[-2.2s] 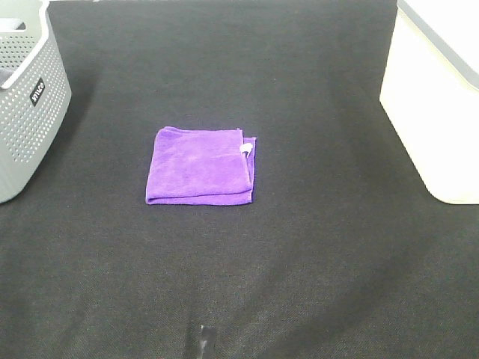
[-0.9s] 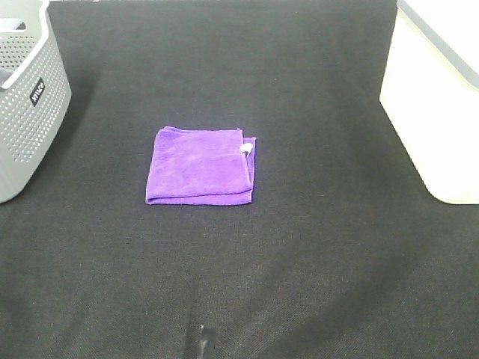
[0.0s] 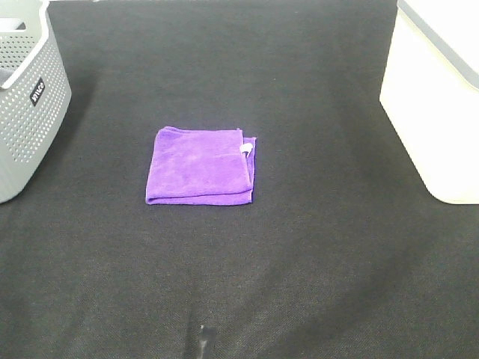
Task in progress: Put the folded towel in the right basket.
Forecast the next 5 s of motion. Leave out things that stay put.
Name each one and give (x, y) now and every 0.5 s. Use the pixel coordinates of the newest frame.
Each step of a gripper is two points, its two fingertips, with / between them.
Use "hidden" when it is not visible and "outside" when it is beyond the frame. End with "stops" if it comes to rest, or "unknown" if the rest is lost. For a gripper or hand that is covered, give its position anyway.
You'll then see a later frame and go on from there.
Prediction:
purple folded towel: (201, 166) (201, 166) (201, 166) (201, 166) (201, 166) (201, 166) (201, 166) (201, 166) (201, 166) (194, 167) (212, 141)
black robot gripper: outside outside outside outside outside (237, 82)/(295, 111) (235, 99)/(289, 127) (232, 121)/(282, 146) (229, 142)/(275, 165) (185, 154)/(229, 176) (198, 122)/(225, 136)

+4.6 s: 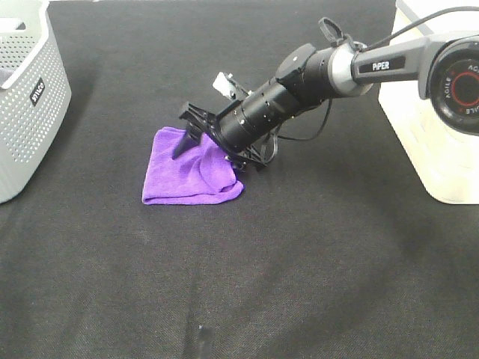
purple folded towel: (192, 168) (217, 134) (234, 109) hidden (474, 15) hidden hidden hidden hidden hidden hidden
black robot gripper: (174, 156)/(219, 178) (204, 114)/(227, 126) (225, 82)/(233, 87) outside outside (453, 21)/(478, 31) outside outside outside outside outside

